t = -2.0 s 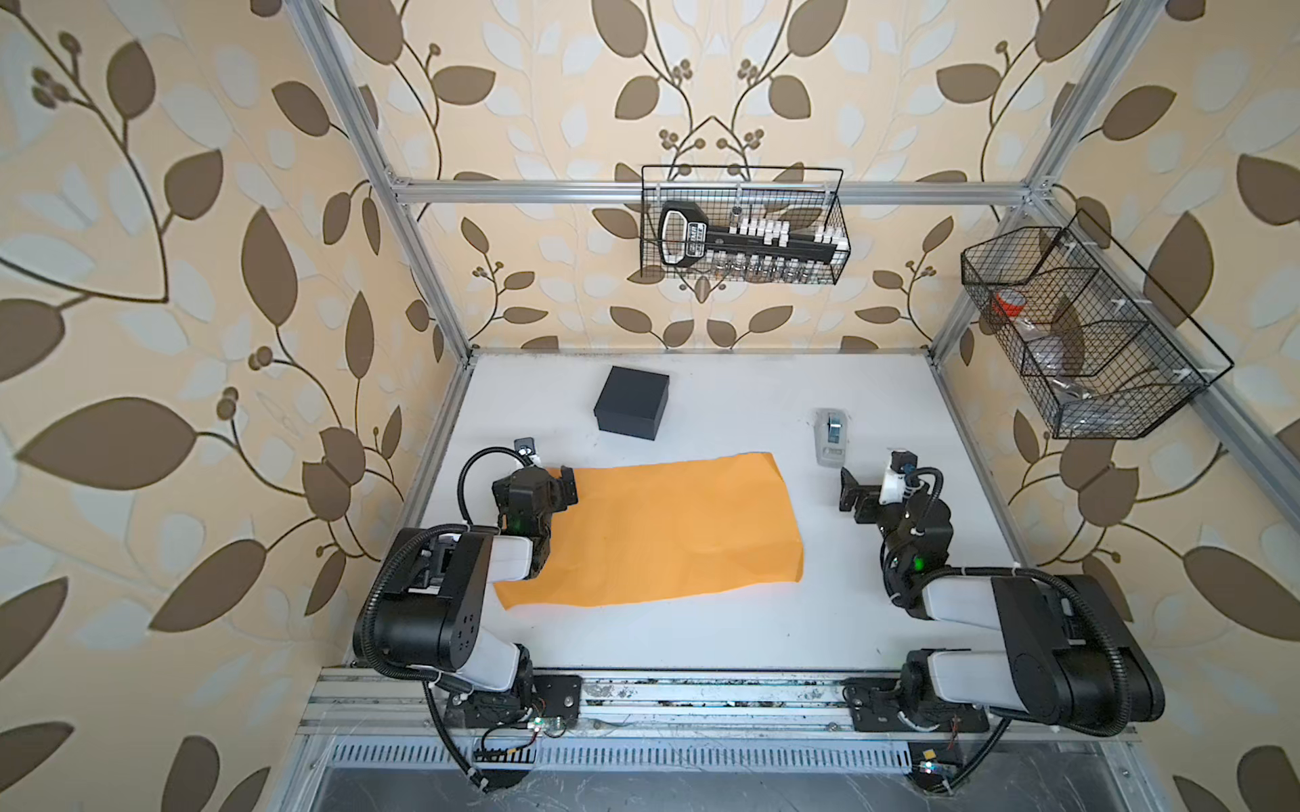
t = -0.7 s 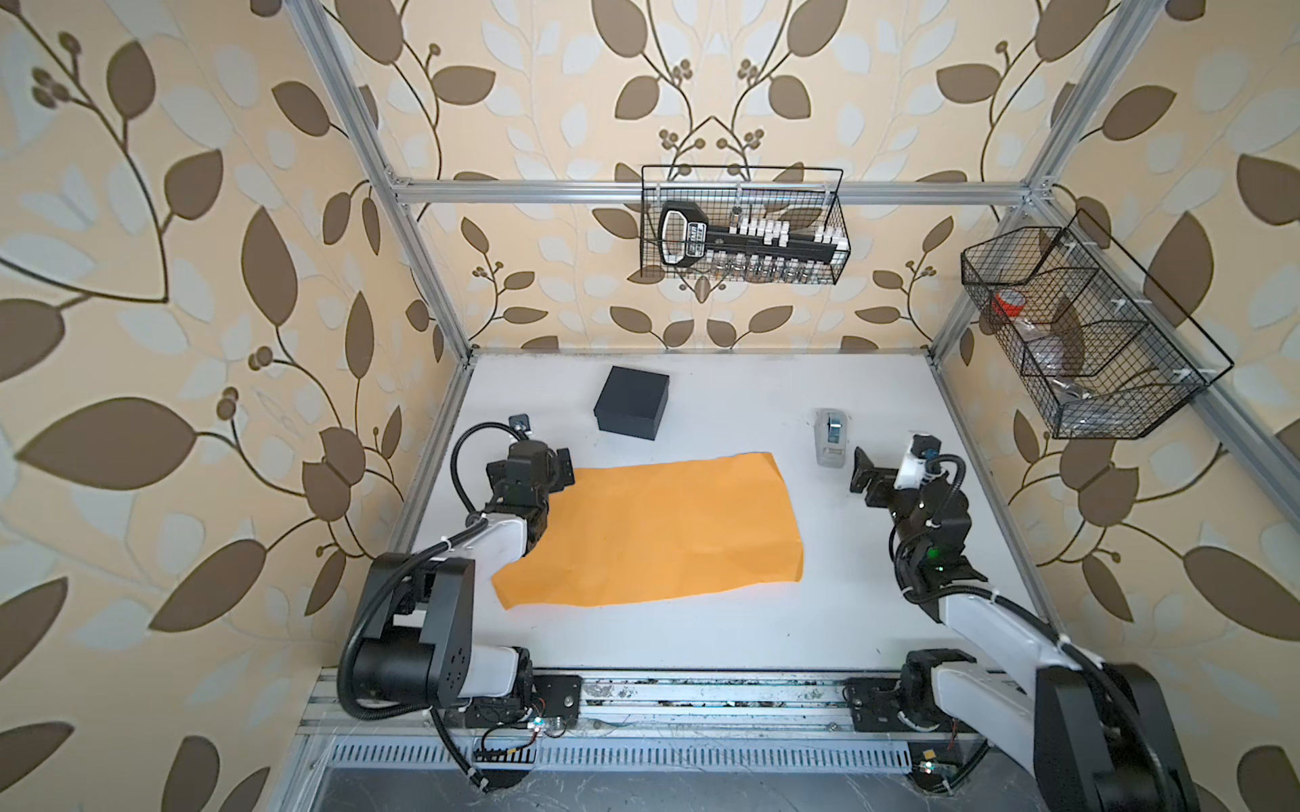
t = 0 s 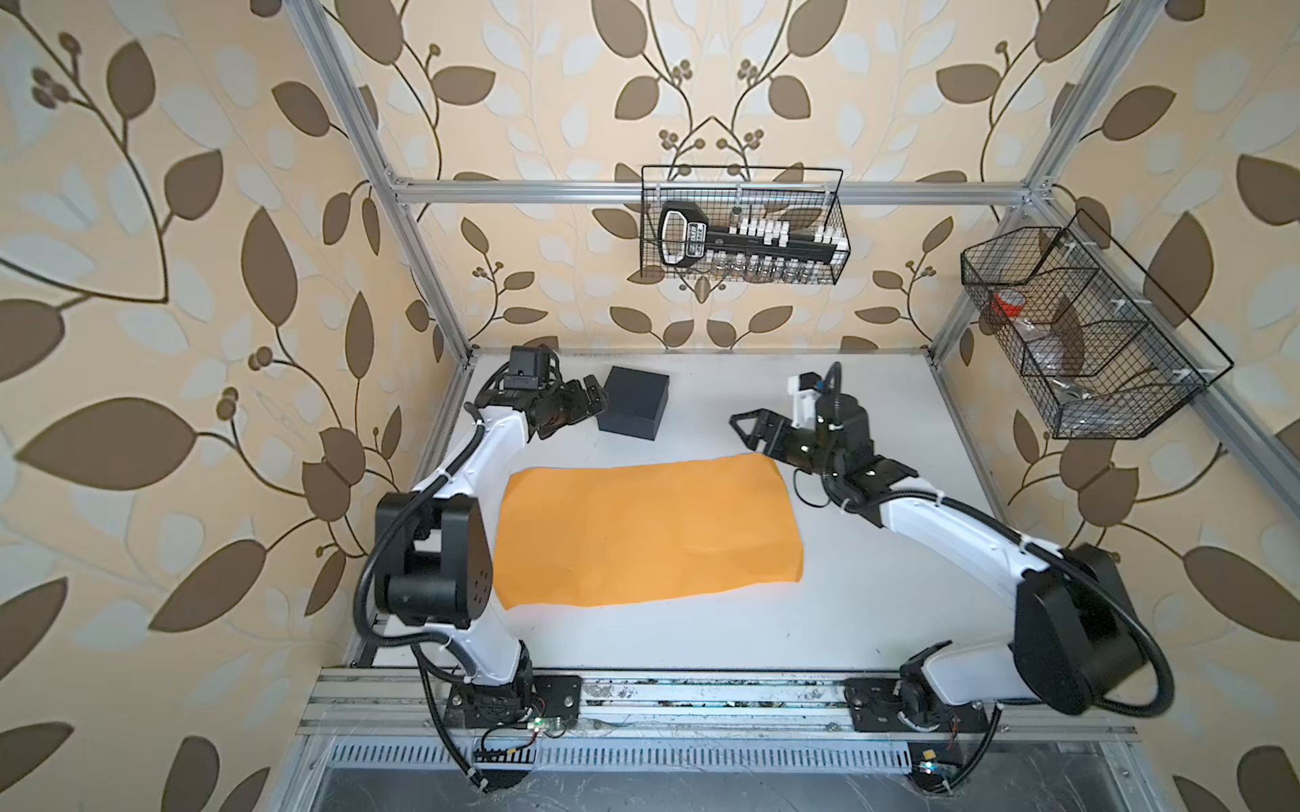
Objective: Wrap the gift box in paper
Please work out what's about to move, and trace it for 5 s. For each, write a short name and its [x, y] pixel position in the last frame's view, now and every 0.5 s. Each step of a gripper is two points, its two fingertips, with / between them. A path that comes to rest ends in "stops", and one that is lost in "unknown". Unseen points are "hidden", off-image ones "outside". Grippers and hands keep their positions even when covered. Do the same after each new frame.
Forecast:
dark blue gift box: [632, 402] [632, 402] [632, 400] [636, 396] [648, 406] [647, 436] [622, 512] [620, 519] [626, 517] [634, 514] [655, 508]
robot's left gripper: [565, 416]/[605, 396] [579, 404]/[608, 381] [599, 408]/[621, 388] [608, 397]/[625, 386] [621, 417]/[634, 409] [615, 444]/[631, 436] [608, 515]/[626, 505] [588, 518]/[622, 501] [572, 527]/[613, 509] [600, 519]/[640, 504] [625, 511]/[661, 498]
robot's right gripper: [732, 418]/[762, 430] [651, 395]/[675, 408] [640, 387]/[659, 398] [649, 389]/[665, 398] [664, 403]/[676, 407] [667, 429]/[678, 430] [652, 523]/[663, 523] [662, 524]/[680, 523] [697, 504]/[714, 506] [744, 477]/[759, 484] [784, 488]/[804, 499]

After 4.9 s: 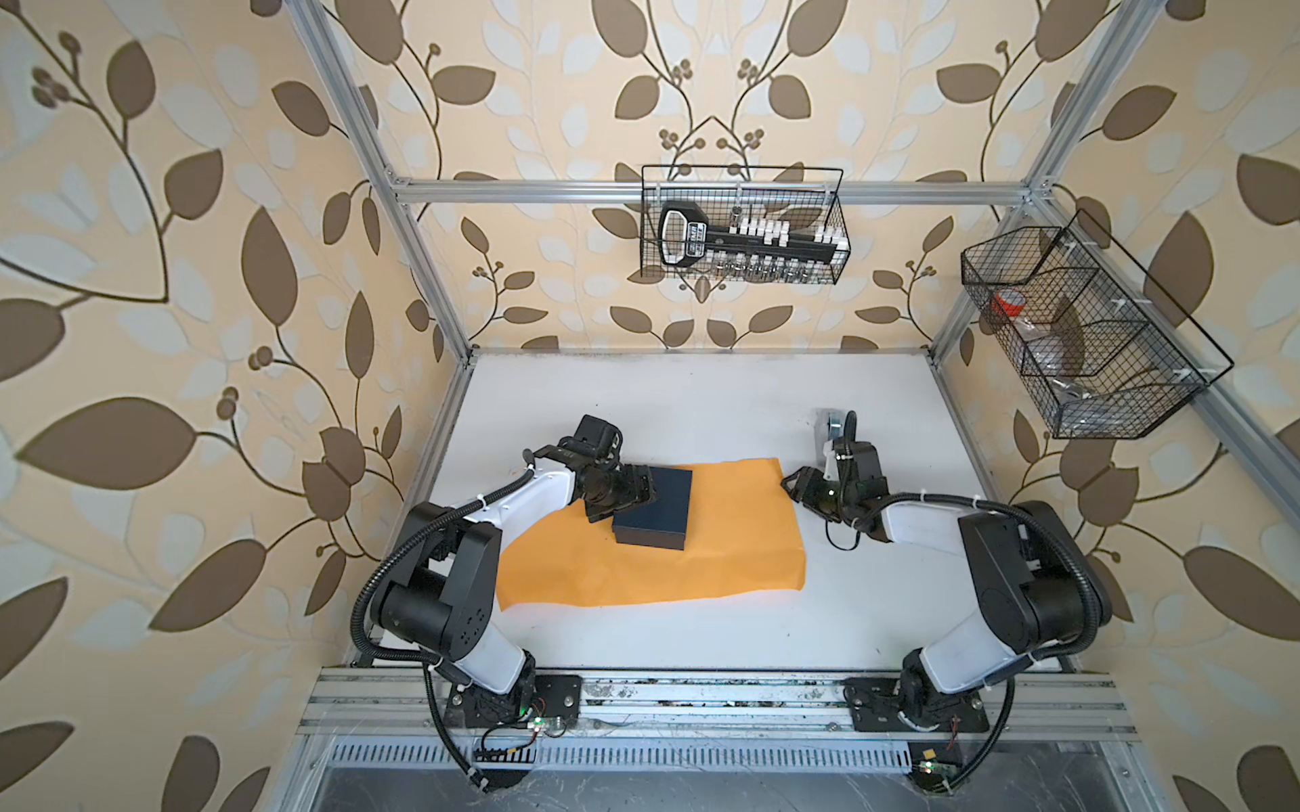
robot's left gripper: [622, 510]/[659, 497] [623, 513]/[660, 500] [626, 517]/[659, 504] [619, 516]/[652, 504] [609, 538]/[646, 525] stops
robot's right gripper: [783, 483]/[802, 495] [717, 490]/[739, 494] [675, 504]/[693, 509] [670, 513]/[687, 517] [661, 519]/[678, 522] [659, 521]/[678, 524] [764, 490]/[793, 504] [786, 527]/[812, 543] [777, 525]/[794, 536] [781, 525]/[790, 531] [787, 524]/[788, 524]

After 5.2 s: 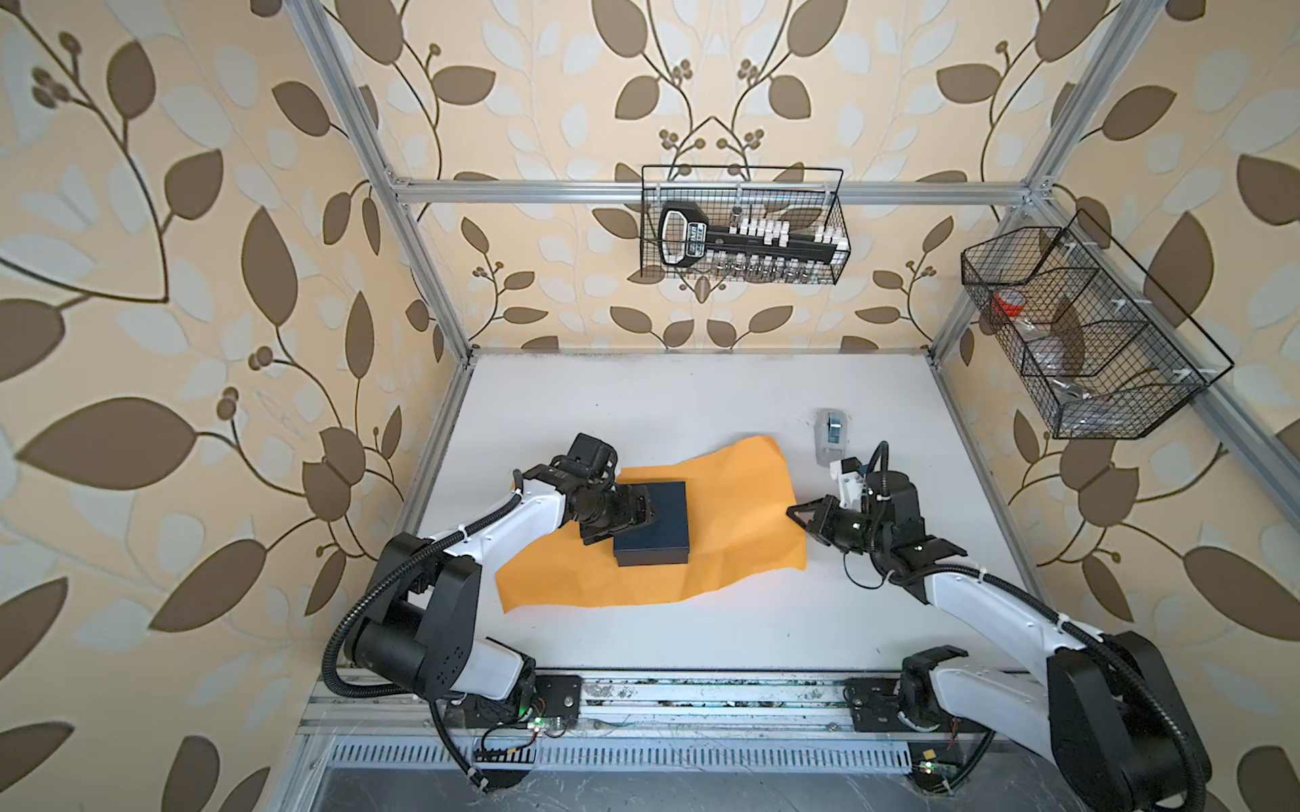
dark blue gift box: [650, 524] [691, 520] [721, 520] [711, 518] [709, 518] [709, 518] [709, 518] [712, 517] [721, 516] [733, 514] [735, 516]
orange wrapping paper: [654, 528] [689, 526] [687, 526] [680, 524] [678, 524] [685, 524] stops
robot's left gripper: [619, 531]/[657, 518] [658, 527]/[696, 517] [686, 527]/[722, 518] [661, 530]/[702, 518] [651, 524]/[690, 511] [687, 480]/[723, 473] [690, 513]/[715, 509] [661, 521]/[700, 516] [688, 533]/[721, 521] [702, 533]/[729, 521] [704, 531]/[728, 520]
robot's right gripper: [789, 511]/[789, 512] [814, 499]/[815, 500] [765, 495]/[765, 495] [717, 498]/[717, 499] [742, 481]/[743, 481] [780, 490]/[780, 491] [759, 486]/[759, 486] [767, 480]/[768, 480] [765, 489]/[765, 489] [757, 497]/[758, 497] [726, 519]/[726, 519]

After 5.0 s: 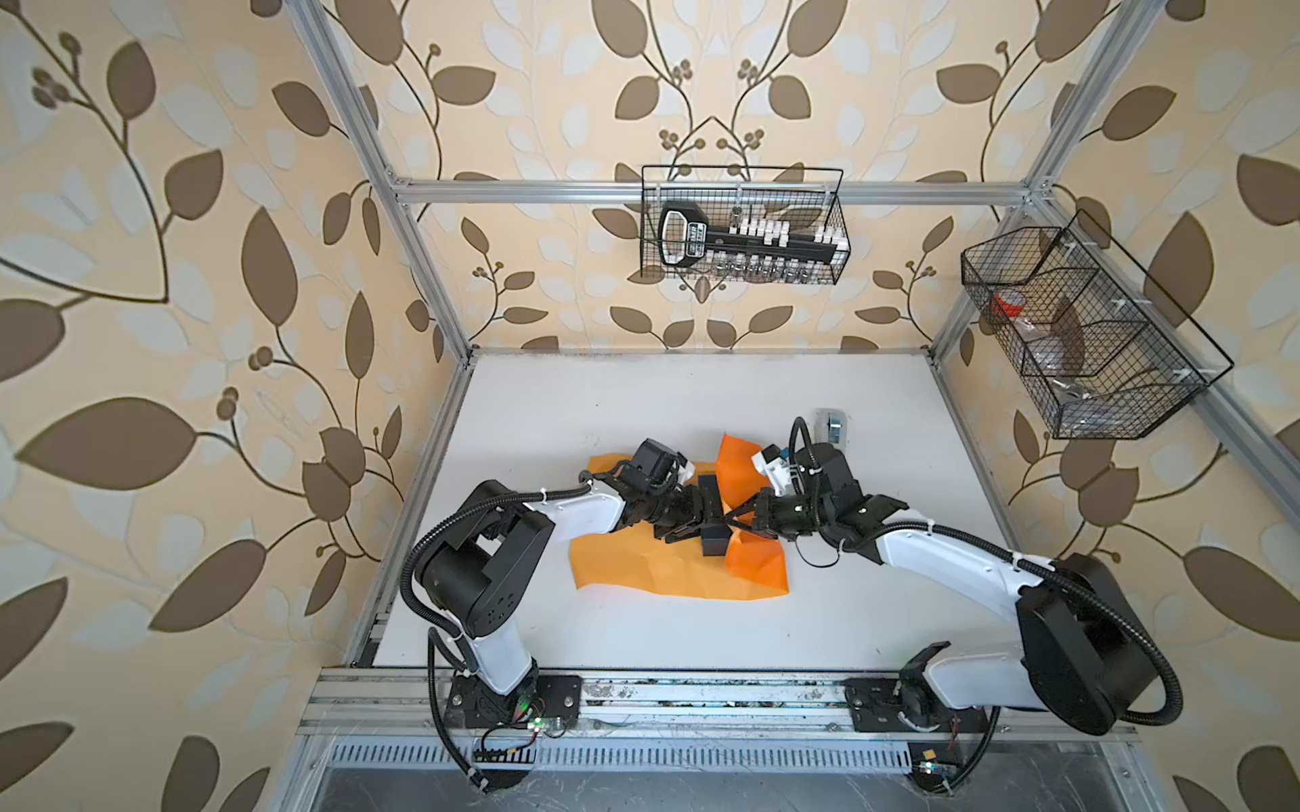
robot's left gripper: [704, 532]/[728, 520] [692, 535]/[722, 521] [659, 531]/[688, 519] [642, 556]/[669, 546] [643, 550]/[669, 540] [633, 549]/[659, 539] [617, 532]/[653, 513] [641, 530]/[669, 513] [651, 534]/[677, 518] [665, 537]/[689, 526] [673, 532]/[680, 528]
robot's right gripper: [726, 519]/[726, 519] [719, 522]/[719, 522] [712, 514]/[712, 515] [698, 495]/[698, 495] [681, 508]/[681, 508] [670, 508]/[671, 509] [661, 506]/[673, 511] stops

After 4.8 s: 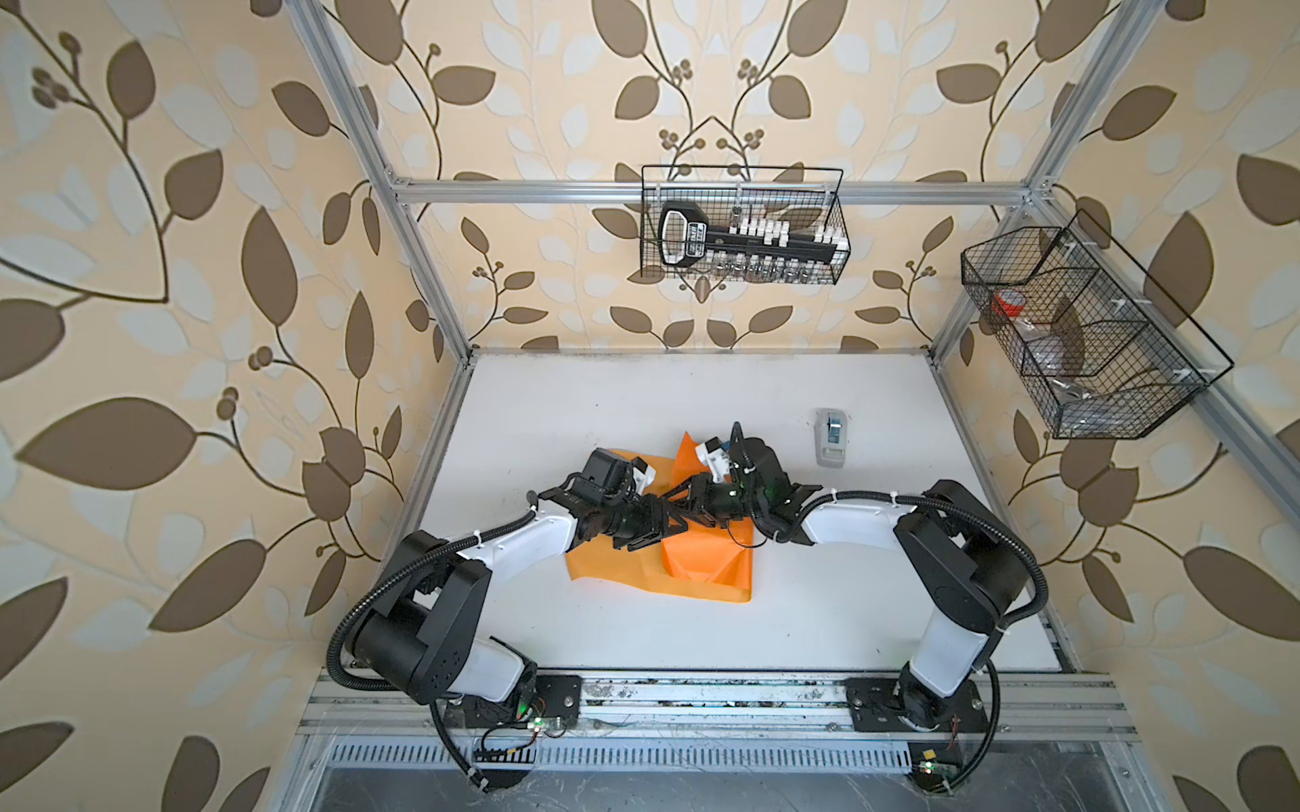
robot's left gripper: [667, 535]/[686, 527] [680, 526]/[681, 525] [681, 525]/[682, 525] [680, 527]/[680, 526] [679, 527]/[680, 527] [679, 528]/[680, 528] [681, 527]/[682, 527] [681, 528]/[682, 527] [624, 566]/[651, 548] [555, 575]/[596, 542] [588, 543]/[615, 513]
robot's right gripper: [662, 500]/[670, 507] [666, 500]/[676, 507] [698, 475]/[709, 479] [696, 495]/[708, 499] [691, 495]/[705, 498] [688, 476]/[701, 476] [699, 491]/[712, 490] [682, 492]/[695, 490] stops

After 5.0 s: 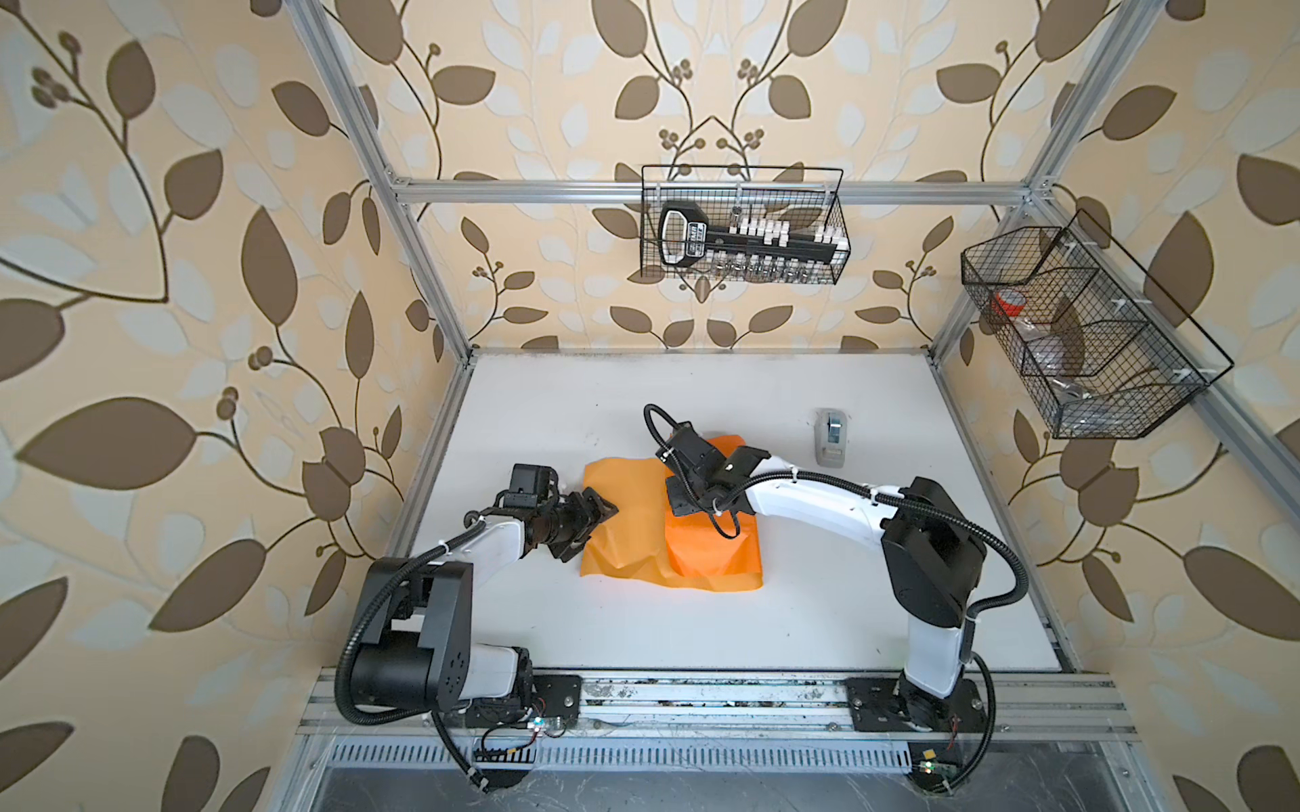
orange wrapping paper: [674, 518] [674, 518] [679, 516] [693, 511] [705, 510] [708, 507] [710, 505] [715, 504] [726, 507] [737, 510] [751, 519]
robot's left gripper: [591, 541]/[616, 513] [595, 548]/[612, 528] [612, 538]/[613, 538] [643, 517]/[643, 517] [668, 507]/[668, 506] [684, 507]/[684, 507] [697, 503]/[698, 503] [708, 498]/[708, 498] [708, 486]/[708, 486] [711, 485]/[711, 484] [727, 493]/[728, 493]
robot's right gripper: [680, 495]/[691, 492] [679, 495]/[690, 492] [678, 494]/[688, 492] [674, 495]/[687, 492] [674, 495]/[687, 492] [675, 493]/[686, 492] [679, 491]/[687, 493] [687, 485]/[694, 488] [702, 481]/[709, 486] [709, 483]/[718, 488] [727, 491]/[744, 497]

